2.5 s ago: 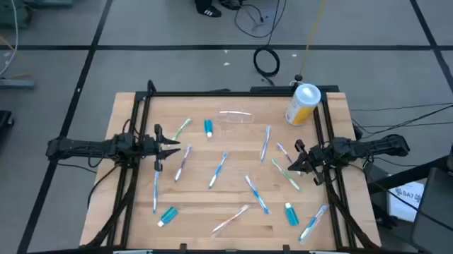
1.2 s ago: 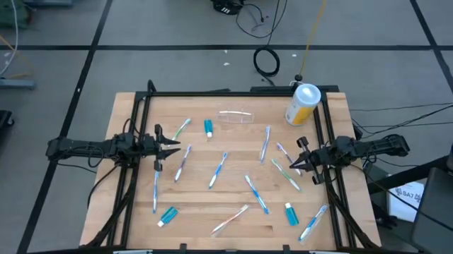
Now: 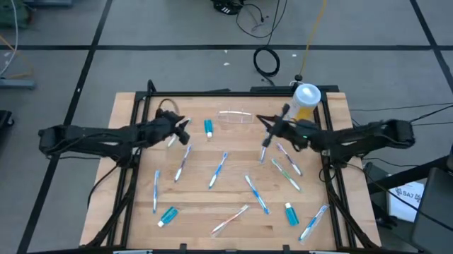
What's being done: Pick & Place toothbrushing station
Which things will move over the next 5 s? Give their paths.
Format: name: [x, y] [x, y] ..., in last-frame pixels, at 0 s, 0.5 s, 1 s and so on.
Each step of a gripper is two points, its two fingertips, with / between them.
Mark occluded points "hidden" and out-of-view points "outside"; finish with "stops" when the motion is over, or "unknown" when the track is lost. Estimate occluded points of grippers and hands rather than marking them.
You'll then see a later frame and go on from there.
green toothbrush: [180, 131] [180, 131] [180, 131] [182, 129] [185, 130] [204, 121] [218, 107] [229, 93] [229, 101] [225, 100] [225, 102]
robot's left gripper: [186, 117]/[189, 120] [183, 119]/[187, 122] [182, 124]/[186, 126] [183, 124]/[186, 125] [191, 123]/[191, 123] [213, 113]/[214, 114] [227, 99]/[227, 99] [233, 85]/[233, 85] [232, 94]/[232, 94] [228, 94]/[231, 96] [216, 97]/[221, 102]
robot's right gripper: [256, 116]/[256, 116] [251, 122]/[251, 122] [253, 126]/[253, 125] stops

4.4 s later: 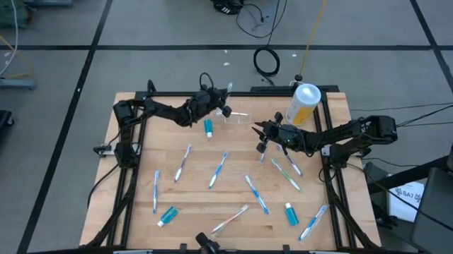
robot's left gripper: [228, 92]/[230, 94] [220, 96]/[224, 101] [201, 106]/[206, 112] [192, 126]/[197, 130] [208, 134]/[214, 137] [207, 131]/[212, 134] [207, 134]/[212, 135] [204, 134]/[209, 136] stops

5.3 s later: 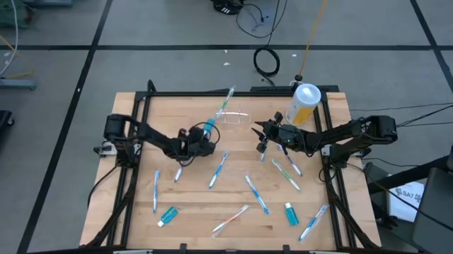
small teal bottle: [208, 127] [210, 126] [217, 121] [224, 117] [228, 113] [229, 110] stops
robot's left gripper: [203, 132]/[207, 134] [204, 132]/[208, 134] [207, 132]/[211, 134] [218, 125]/[220, 128] [220, 110]/[222, 114] [220, 111]/[223, 114] [220, 110]/[223, 114] [224, 108]/[226, 112] [229, 110]/[231, 115] [222, 106]/[224, 111] [207, 115]/[209, 120]

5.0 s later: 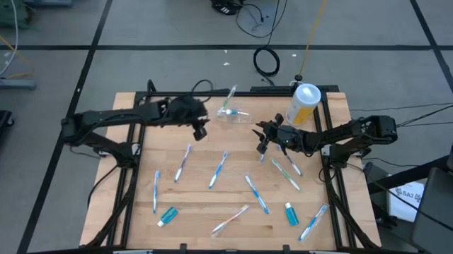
blue toothbrush: [265, 144] [265, 144] [265, 144] [265, 144] [259, 138] [252, 131] [244, 107] [244, 96] [240, 98] [243, 99] [248, 101]
robot's left gripper: [207, 115]/[209, 120] [205, 126]/[207, 131] [206, 124]/[208, 129] [206, 125]/[208, 129] [203, 131]/[206, 135] [204, 132]/[206, 137] [208, 129]/[210, 134] stops
robot's right gripper: [252, 129]/[255, 125] [260, 127]/[264, 124] [265, 131]/[270, 129] [266, 134]/[269, 132] [261, 134]/[261, 134] [246, 120]/[246, 119] [240, 96]/[240, 96] [240, 87]/[241, 87] [233, 91]/[234, 90] [239, 91]/[241, 90] [248, 93]/[251, 91]

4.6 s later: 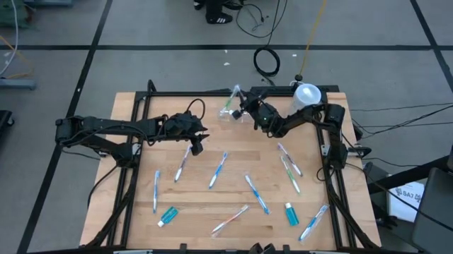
purple toothbrush: [183, 163] [183, 163] [183, 163] [183, 163] [183, 163] [185, 162] [197, 153] [212, 132] [218, 111] [225, 99] [228, 99]
robot's left gripper: [208, 130]/[209, 135] [208, 130]/[209, 135] [199, 137]/[201, 142] [182, 145]/[187, 148] [183, 152]/[187, 156] [184, 152]/[187, 154] [208, 147]/[208, 147] [220, 125]/[220, 126] [223, 104]/[223, 104] [230, 91]/[230, 91] [231, 95]/[231, 95]
robot's right gripper: [239, 92]/[241, 91] [246, 96]/[249, 94] [235, 119]/[238, 116] [237, 135]/[238, 133] [237, 136]/[238, 133] [237, 136]/[238, 133] [237, 135]/[238, 133] [237, 135]/[238, 133] [246, 137]/[247, 135] [258, 139]/[260, 137] [259, 139]/[260, 137]

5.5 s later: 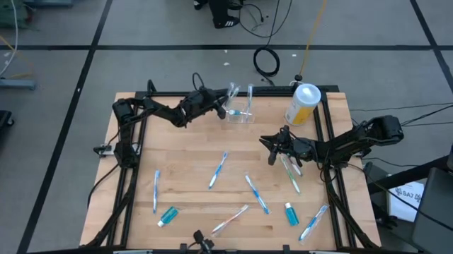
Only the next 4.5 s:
small teal bottle: [168, 217] [168, 217] [168, 217] [168, 217] [168, 217] [168, 217] [168, 217] [168, 217] [168, 216] [181, 203]
robot's left gripper: [226, 94]/[228, 97] [222, 96]/[227, 101] [212, 108]/[215, 115] [189, 147]/[191, 154] [181, 180]/[184, 187] [161, 213]/[165, 220] [158, 219]/[163, 225] [159, 222]/[164, 229] [161, 219]/[165, 223] [172, 209]/[174, 213]

